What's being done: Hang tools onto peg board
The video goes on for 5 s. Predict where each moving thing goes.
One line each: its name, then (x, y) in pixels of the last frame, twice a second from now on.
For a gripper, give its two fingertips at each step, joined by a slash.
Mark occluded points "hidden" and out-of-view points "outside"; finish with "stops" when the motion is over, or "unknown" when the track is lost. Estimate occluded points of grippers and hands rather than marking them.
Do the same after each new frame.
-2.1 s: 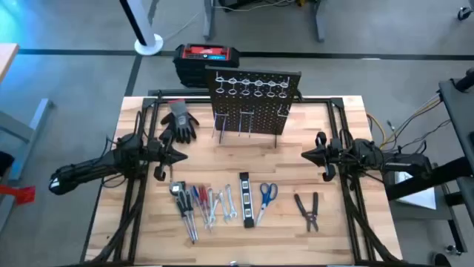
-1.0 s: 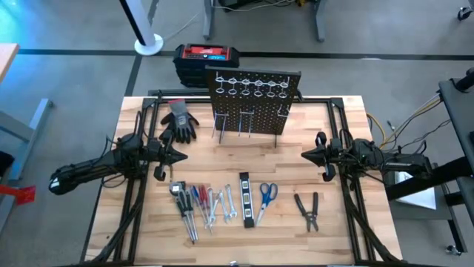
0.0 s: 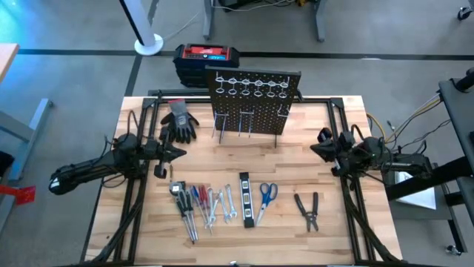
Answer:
blue-handled scissors: (266, 202) (266, 202) (266, 202) (266, 202) (266, 202) (266, 202) (273, 198) (271, 189) (270, 187) (267, 182) (265, 174)
robot's left gripper: (187, 153)/(187, 153) (184, 147)/(184, 147) (185, 140)/(185, 140) (191, 142)/(191, 142) (196, 144)/(196, 144) (197, 149)/(197, 149) (197, 151)/(197, 151) (202, 144)/(202, 144) (203, 144)/(204, 146) stops
robot's right gripper: (310, 146)/(310, 146) (288, 151)/(288, 151) (278, 175)/(278, 175) (277, 184)/(278, 182) (272, 189)/(275, 182) (275, 185)/(277, 181) (278, 176)/(278, 175) (270, 163)/(270, 163) (274, 181)/(280, 176) (272, 175)/(278, 171) (272, 170)/(278, 166)

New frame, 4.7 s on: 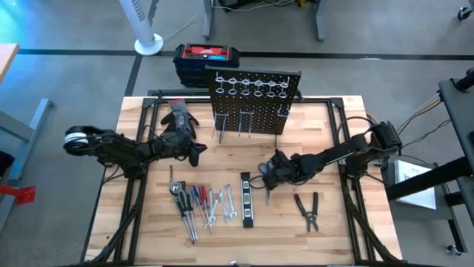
blue-handled scissors: (267, 179) (264, 171) (262, 163) (259, 154) (257, 157) (254, 160) (255, 158) (255, 158) (254, 159) (241, 156) (225, 152)
robot's left gripper: (206, 146)/(207, 148) (206, 147)/(207, 148) (210, 149)/(211, 150) (223, 155)/(223, 157) (234, 164)/(235, 170) (253, 164)/(255, 172) (255, 171)/(255, 179) (262, 169)/(262, 177) (262, 172)/(262, 172) (240, 174)/(240, 174) (224, 164)/(224, 164)
robot's right gripper: (271, 172)/(277, 168) (275, 170)/(279, 167) (274, 159)/(274, 159) (264, 141)/(264, 141) (259, 143)/(259, 143) (259, 147)/(259, 147) (261, 145)/(261, 145) (261, 144)/(261, 144) (261, 146)/(261, 145) (264, 152)/(271, 148) (267, 150)/(275, 145)

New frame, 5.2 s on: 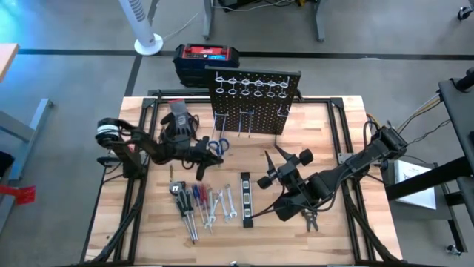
blue-handled scissors: (218, 151) (218, 145) (218, 139) (218, 133) stops
black wire stripper pliers: (309, 211) (309, 211) (309, 211) (309, 211) (309, 211) (309, 211) (308, 212) (308, 213) (298, 203) (273, 176) (258, 167)
robot's left gripper: (223, 162)/(223, 162) (223, 156)/(223, 156) (225, 149)/(225, 149) (217, 152)/(218, 156) (208, 154)/(209, 158) (209, 163)/(210, 167) (211, 177)/(211, 182) (211, 179)/(211, 185) (211, 177)/(212, 183) (213, 177)/(213, 182) (220, 171)/(221, 177)
robot's right gripper: (267, 150)/(275, 145) (267, 150)/(275, 144) (267, 149)/(275, 144) (265, 154)/(272, 149) (300, 185)/(307, 181) (302, 195)/(309, 192) (310, 204)/(317, 201) (311, 203)/(318, 200) (308, 195)/(309, 195) (291, 162)/(291, 162) (288, 154)/(288, 154)

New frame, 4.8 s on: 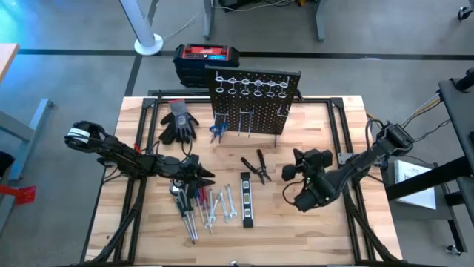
black wire stripper pliers: (258, 167) (258, 167) (261, 167) (263, 166) (270, 166) (280, 165) (281, 165) (281, 165) (278, 167) (275, 168) (274, 169)
robot's left gripper: (215, 177)/(215, 182) (228, 172)/(229, 179) (223, 171)/(224, 177) (215, 170)/(217, 176) (213, 169)/(216, 174) (223, 172)/(224, 178) (223, 173)/(224, 179) (223, 173)/(224, 179) (225, 175)/(226, 181) (235, 177)/(235, 184) (230, 174)/(231, 181)
robot's right gripper: (294, 149)/(294, 149) (274, 162)/(276, 161) (262, 165)/(271, 161) (259, 167)/(265, 163) (273, 165)/(274, 165) (284, 161)/(284, 161) (275, 173)/(278, 165) (280, 174)/(280, 172) (279, 172)/(279, 171) (282, 170)/(282, 170) (282, 171)/(289, 165)

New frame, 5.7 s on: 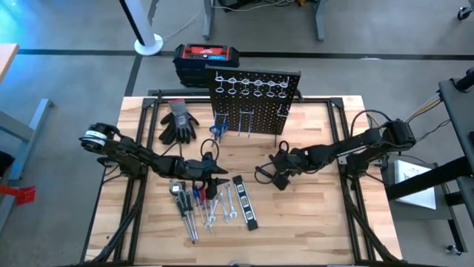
black wire stripper pliers: (273, 170) (273, 170) (274, 169) (269, 170) (264, 171) (264, 171) (262, 171) (257, 171) (253, 172) (256, 170) (258, 167)
robot's left gripper: (228, 173)/(229, 180) (228, 172)/(229, 179) (228, 172)/(229, 179) (228, 174)/(230, 180) (237, 173)/(238, 180) (252, 170)/(254, 176) (252, 169)/(255, 175) (253, 171)/(256, 177) (256, 178)/(258, 184) stops
robot's right gripper: (274, 178)/(281, 167) (276, 183)/(286, 172) (282, 178)/(285, 174) (283, 173)/(283, 173) (280, 173)/(280, 172) (271, 180)/(278, 176) (268, 184)/(273, 181) (265, 190)/(268, 187) (262, 186)/(264, 185) (259, 177)/(262, 177) (260, 174)/(260, 174)

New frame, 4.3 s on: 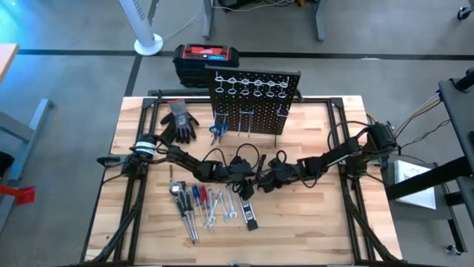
black wire stripper pliers: (256, 172) (257, 167) (259, 166) (268, 166) (276, 164) (278, 166) (277, 170) (277, 172) (276, 172) (275, 167) (274, 154)
robot's left gripper: (256, 179)/(258, 185) (257, 182)/(259, 188) (256, 181)/(258, 187) (255, 180)/(257, 187) (259, 176)/(260, 184) (261, 173)/(261, 181) (266, 172)/(266, 181) (269, 166)/(269, 175) (272, 172)/(272, 173) (272, 168)/(272, 170) (269, 151)/(269, 152)
robot's right gripper: (259, 184)/(261, 183) (259, 174)/(261, 173) (261, 174)/(261, 174) (275, 175)/(275, 175) (287, 173)/(287, 173) (287, 172)/(287, 172) (287, 179)/(287, 179) (286, 181)/(286, 181) (286, 181)/(286, 181) (292, 174)/(294, 170) (305, 156)/(307, 150)

